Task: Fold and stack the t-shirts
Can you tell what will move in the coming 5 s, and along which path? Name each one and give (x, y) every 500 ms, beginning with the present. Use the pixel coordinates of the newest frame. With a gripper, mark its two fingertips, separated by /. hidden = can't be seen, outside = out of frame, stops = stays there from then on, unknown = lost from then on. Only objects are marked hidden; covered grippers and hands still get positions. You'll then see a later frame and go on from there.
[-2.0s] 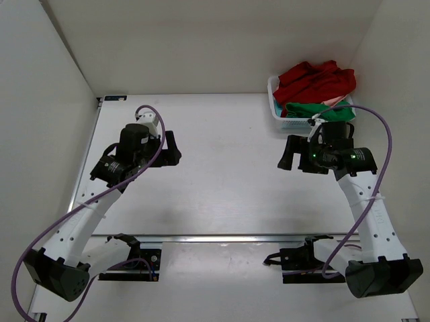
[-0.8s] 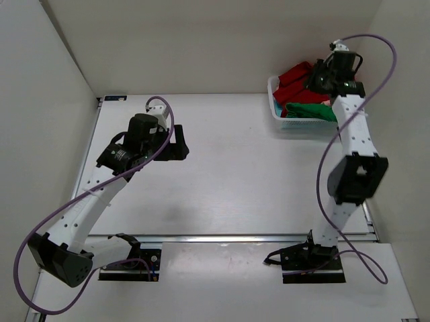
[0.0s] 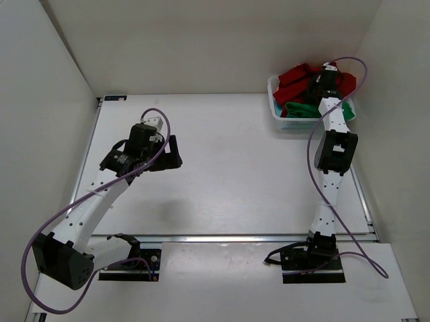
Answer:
red t-shirt: (314, 85) (303, 81) (267, 86) (228, 166) (224, 184) (224, 184) (224, 184) (224, 182) (218, 168) (204, 143) (206, 161)
robot's left gripper: (160, 164)/(181, 161) (160, 162)/(181, 160) (144, 154)/(167, 151) (133, 158)/(157, 155) (173, 209)/(190, 205) (193, 207)/(209, 199) (212, 209)/(219, 207) (211, 218)/(225, 215) (198, 148)/(198, 148) (139, 104)/(139, 104) (140, 126)/(140, 126)
robot's right gripper: (306, 98)/(313, 100) (312, 78)/(314, 78) (287, 43)/(289, 43) (223, 109)/(243, 107) (249, 158)/(262, 157) (253, 186)/(264, 185) (253, 195)/(269, 195) (254, 199)/(258, 199) (267, 138)/(268, 138) (282, 116)/(283, 116) (265, 101)/(266, 101)

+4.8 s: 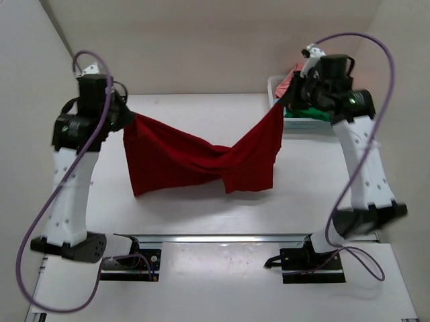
red t-shirt: (205, 158) (207, 165) (210, 170) (210, 170) (210, 170) (210, 170) (209, 170) (208, 170) (201, 163) (201, 117) (217, 102)
robot's left gripper: (131, 113)/(131, 113) (144, 173)/(144, 173) (139, 168)/(152, 161) (134, 190)/(147, 183) (139, 191)/(149, 184) (141, 191)/(150, 185) (145, 181)/(145, 181) (148, 166)/(148, 166) (151, 158)/(151, 158) (126, 57)/(126, 57) (95, 28)/(95, 28)
robot's right gripper: (280, 101)/(281, 101) (262, 137)/(263, 137) (268, 153)/(287, 154) (265, 181)/(283, 181) (264, 181)/(282, 182) (266, 182)/(283, 183) (264, 181)/(281, 182) (259, 185)/(279, 186) (264, 184)/(265, 184) (279, 55)/(280, 55) (344, 38)/(346, 38)

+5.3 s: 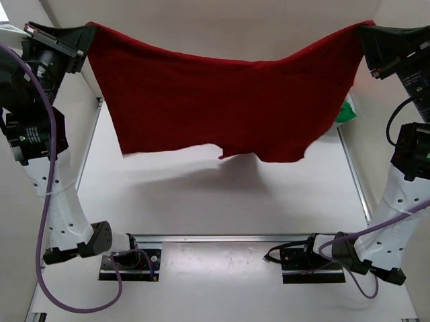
red t-shirt: (225, 99) (210, 143) (198, 95) (209, 110) (214, 139) (203, 138) (188, 104) (194, 136) (197, 158) (203, 145) (223, 108)
robot's left gripper: (93, 25)/(93, 25) (132, 82)/(132, 82) (121, 50)/(121, 50) (110, 78)/(110, 78) (129, 111)/(129, 111) (135, 79)/(135, 79) (102, 47)/(102, 47) (134, 169)/(134, 169) (141, 191)/(141, 191) (128, 137)/(128, 137) (95, 81)/(95, 81)
robot's right gripper: (358, 23)/(359, 23) (260, 67)/(261, 67) (267, 53)/(269, 53) (296, 73)/(298, 72) (289, 93)/(291, 93) (260, 64)/(262, 63) (282, 36)/(284, 35) (270, 153)/(271, 153) (277, 185)/(278, 185) (262, 132)/(263, 131) (345, 74)/(347, 74)

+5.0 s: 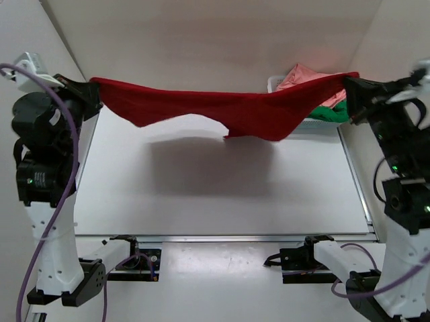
red t-shirt: (222, 107) (223, 129) (213, 107) (202, 86) (202, 119) (202, 155) stops
robot's left gripper: (95, 81)/(95, 81) (87, 72)/(87, 72) (117, 94)/(117, 94) (91, 75)/(91, 75) (127, 168)/(127, 168) (137, 194)/(137, 194) (130, 202)/(130, 202) (131, 203)/(131, 203) (129, 203)/(129, 202) (130, 199)/(131, 198) (120, 186)/(124, 179)
robot's right gripper: (345, 74)/(347, 73) (333, 52)/(335, 51) (260, 80)/(262, 79) (302, 58)/(303, 57) (283, 161)/(284, 161) (276, 184)/(277, 184) (269, 163)/(270, 163) (265, 147)/(266, 147) (263, 141)/(264, 141) (263, 143)/(264, 143) (260, 137)/(262, 137)

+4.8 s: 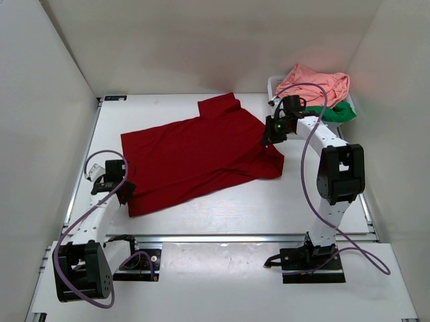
red t-shirt: (200, 156) (200, 156) (200, 156) (200, 156) (200, 156) (199, 155) (199, 156) (203, 158) (209, 163) (211, 169) (212, 172)
robot's left gripper: (126, 196)/(130, 189) (123, 187)/(126, 180) (139, 199)/(142, 194) (142, 202)/(146, 197) (141, 202)/(145, 198) (140, 203)/(144, 198) (138, 205)/(142, 200) (134, 203)/(139, 198) (134, 198)/(140, 194) (136, 208)/(141, 205) (141, 189)/(145, 186)
robot's right gripper: (262, 143)/(263, 143) (260, 125)/(272, 125) (269, 156)/(278, 156) (266, 162)/(272, 161) (269, 158)/(270, 158) (262, 149)/(263, 149) (271, 155)/(275, 154) (275, 166)/(279, 165) (285, 196)/(288, 196) (289, 214)/(293, 214) (290, 207)/(294, 208)

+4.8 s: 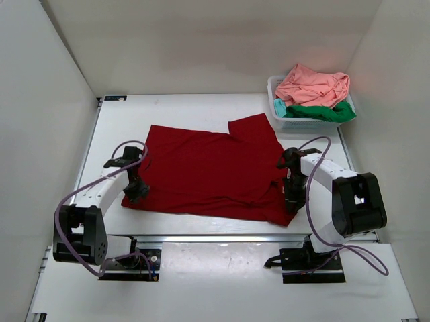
robot's left gripper: (139, 201)/(143, 198) (142, 199)/(146, 195) (142, 203)/(146, 200) (143, 216)/(147, 212) (139, 196)/(144, 190) (136, 150)/(141, 145) (135, 146)/(141, 141) (138, 143)/(145, 138) (143, 142)/(143, 142) stops
robot's right gripper: (290, 212)/(294, 212) (288, 206)/(292, 206) (290, 205)/(294, 205) (283, 183)/(287, 183) (267, 157)/(274, 158) (252, 135)/(259, 135) (249, 136)/(256, 137) (249, 135)/(256, 135) (249, 133)/(257, 134) (248, 128)/(262, 128) (251, 124)/(265, 124)

